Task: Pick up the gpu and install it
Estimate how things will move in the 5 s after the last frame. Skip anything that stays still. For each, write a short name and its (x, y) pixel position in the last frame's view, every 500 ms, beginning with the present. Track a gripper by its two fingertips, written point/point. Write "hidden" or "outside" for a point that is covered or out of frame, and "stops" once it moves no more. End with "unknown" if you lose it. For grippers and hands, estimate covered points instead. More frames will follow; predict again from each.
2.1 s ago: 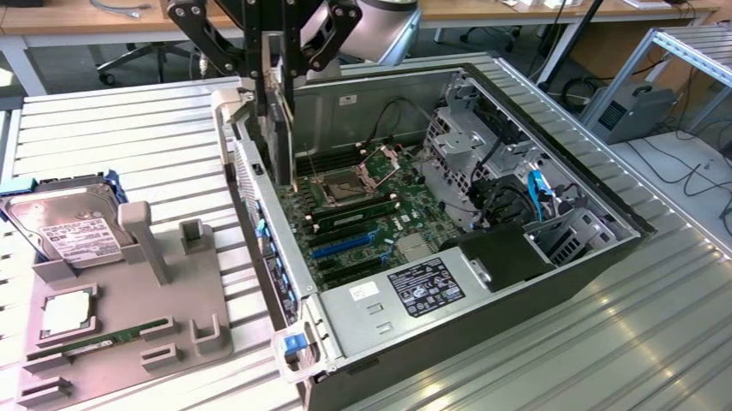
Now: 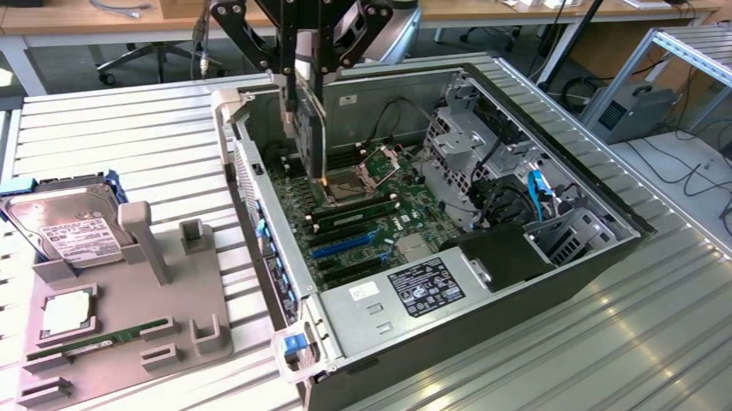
graphics card: (307, 128) (315, 127) (323, 126) (332, 124) (381, 126) (396, 135) (401, 138) stops
gripper: (313, 104)/(294, 105) (318, 103)/(299, 104) (323, 103)/(304, 104) (331, 102)/(313, 103) (374, 102)/(358, 103) (403, 115)/(388, 116) (407, 122)/(394, 123) stops

